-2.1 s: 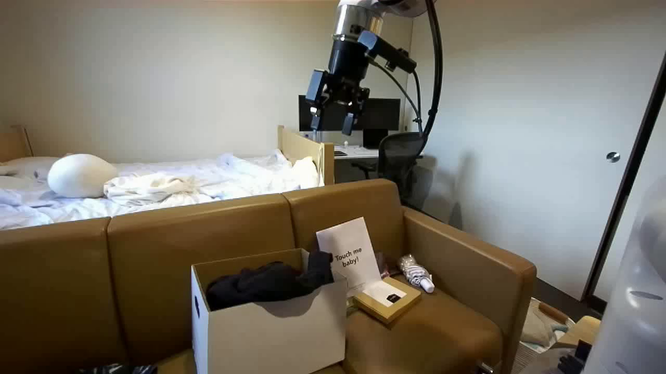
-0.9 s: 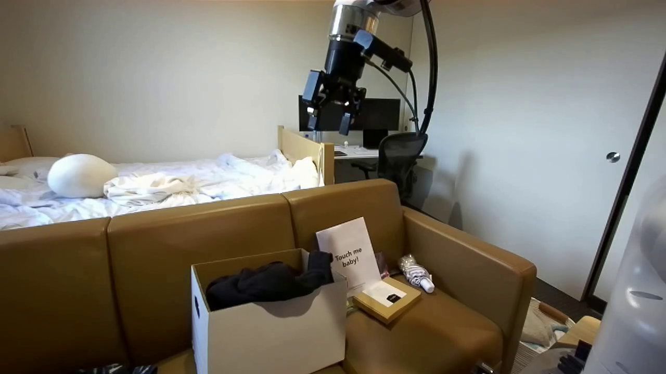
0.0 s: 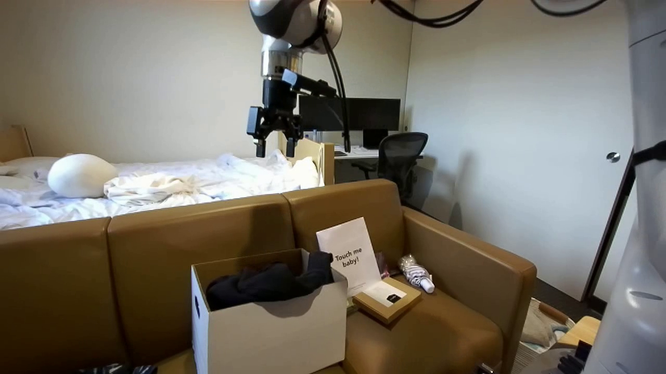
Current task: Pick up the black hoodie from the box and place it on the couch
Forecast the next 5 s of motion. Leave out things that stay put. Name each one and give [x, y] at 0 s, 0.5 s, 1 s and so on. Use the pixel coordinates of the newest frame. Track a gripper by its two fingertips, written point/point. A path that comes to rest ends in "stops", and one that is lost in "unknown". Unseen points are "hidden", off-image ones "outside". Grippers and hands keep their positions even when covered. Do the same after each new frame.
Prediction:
gripper: [290, 157]/[263, 157] [281, 205]/[252, 209] [277, 213]/[249, 218] [280, 247]/[252, 253] [281, 263]/[253, 269] [280, 283]/[252, 291] [265, 287]/[246, 292] [260, 286]/[255, 287] [264, 291]/[261, 291] [251, 272]/[248, 272] [250, 253]/[247, 252]

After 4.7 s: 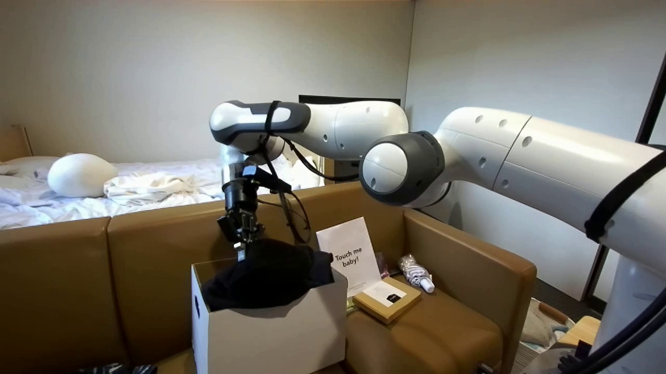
black hoodie: [270, 277] [270, 270] [272, 255] [273, 240] [275, 228] [279, 222] [283, 215] [295, 205] [325, 186] [355, 167] [380, 156]
gripper: [248, 261]/[245, 261] [253, 246]/[250, 246] [256, 228]/[254, 228] [253, 190]/[251, 190] [259, 151]/[256, 151] [265, 137]/[262, 137] [273, 143]/[270, 143] [284, 101]/[281, 101] [319, 38]/[316, 38] [368, 13]/[365, 12] [397, 8]/[395, 8]

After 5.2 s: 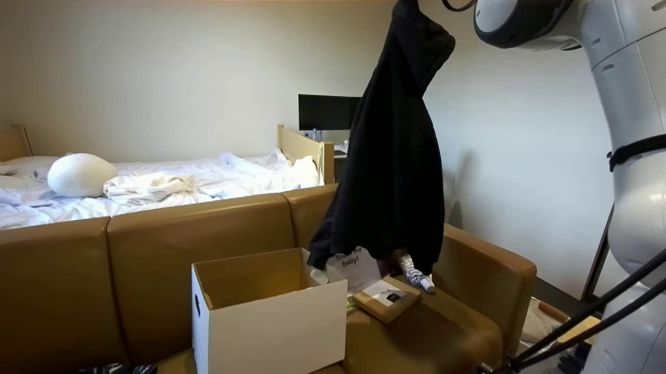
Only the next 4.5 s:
black hoodie: [388, 155] [403, 150] [407, 203] [407, 257] [407, 304] stops
gripper: [406, 6]/[404, 5] outside outside outside outside [428, 26]/[399, 21] [420, 60]/[393, 58] [402, 92]/[377, 92] [398, 109]/[373, 110] [397, 111]/[373, 112]

